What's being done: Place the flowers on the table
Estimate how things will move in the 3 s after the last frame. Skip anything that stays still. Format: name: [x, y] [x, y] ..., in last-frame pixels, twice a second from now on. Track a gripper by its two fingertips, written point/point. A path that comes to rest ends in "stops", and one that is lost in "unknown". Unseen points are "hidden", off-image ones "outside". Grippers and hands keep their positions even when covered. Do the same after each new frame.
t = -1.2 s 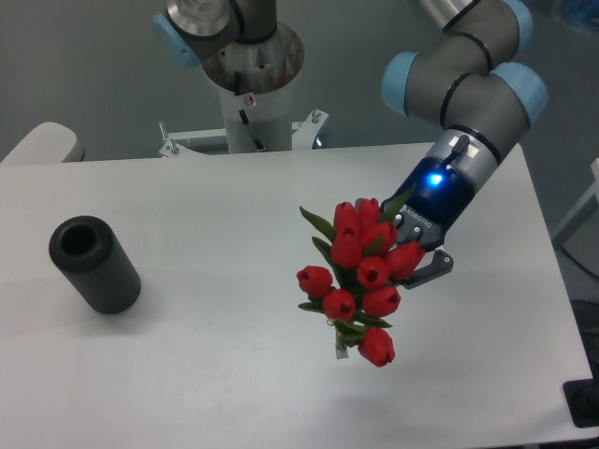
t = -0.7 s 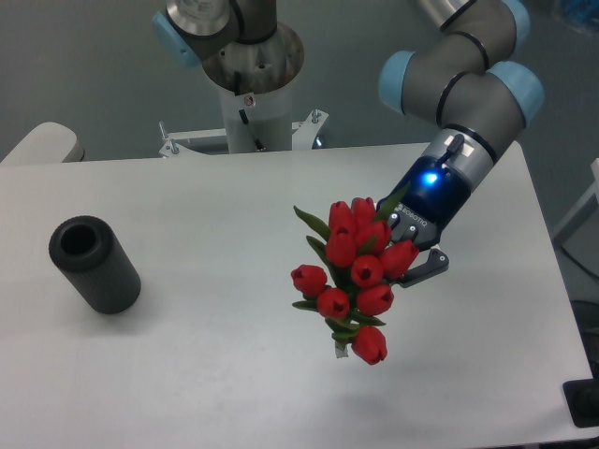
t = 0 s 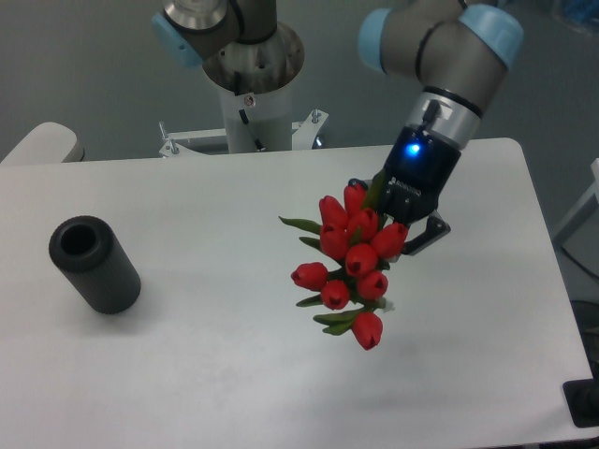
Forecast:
red tulip bouquet: [350, 263] [348, 248] [356, 244] [360, 254] [362, 266] [357, 257] [357, 257]
gripper: [375, 277]/[355, 266] [377, 248]/[361, 239] [389, 228]/[379, 218] [383, 252]/[375, 240] [384, 262]/[375, 248] [417, 284]/[390, 246] [430, 321]/[400, 277]

